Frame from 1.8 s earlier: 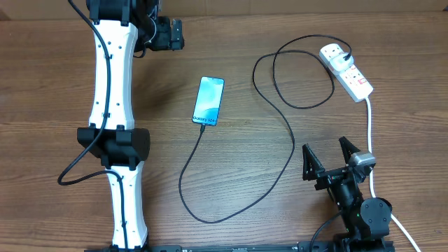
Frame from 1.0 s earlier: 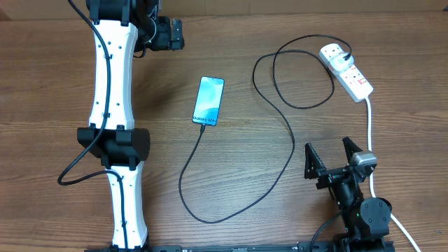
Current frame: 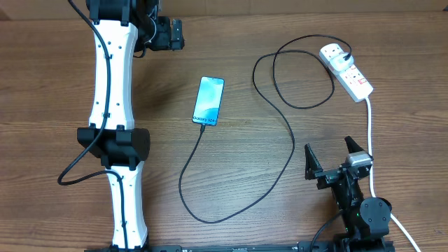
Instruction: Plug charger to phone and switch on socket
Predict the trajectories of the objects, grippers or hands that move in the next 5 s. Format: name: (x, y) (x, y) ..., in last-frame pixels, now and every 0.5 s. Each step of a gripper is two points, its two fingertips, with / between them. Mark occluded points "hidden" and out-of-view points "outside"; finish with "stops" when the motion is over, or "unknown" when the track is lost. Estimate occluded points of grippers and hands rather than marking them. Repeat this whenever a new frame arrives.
robot's left gripper: (146, 48)/(181, 44) (146, 48)/(181, 44) (146, 48)/(181, 44) (146, 48)/(181, 44) (146, 48)/(181, 44) (147, 45)/(182, 41) (149, 59)/(190, 64) (152, 102)/(190, 107) (139, 130)/(177, 133) (122, 144)/(162, 142) (129, 143)/(167, 144)

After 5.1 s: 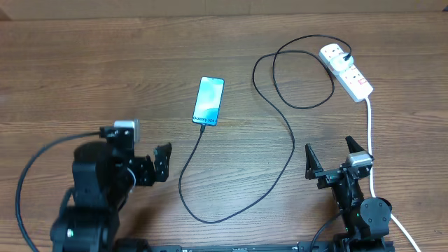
robot's left gripper: (129, 146)/(167, 147) (131, 143)/(169, 145) (132, 142)/(169, 147) (132, 144)/(169, 150) (127, 143)/(164, 146) (126, 145)/(162, 147) (126, 146)/(164, 150) (125, 146)/(162, 150) (118, 148)/(156, 148) (110, 151)/(148, 146) (111, 150)/(149, 147)

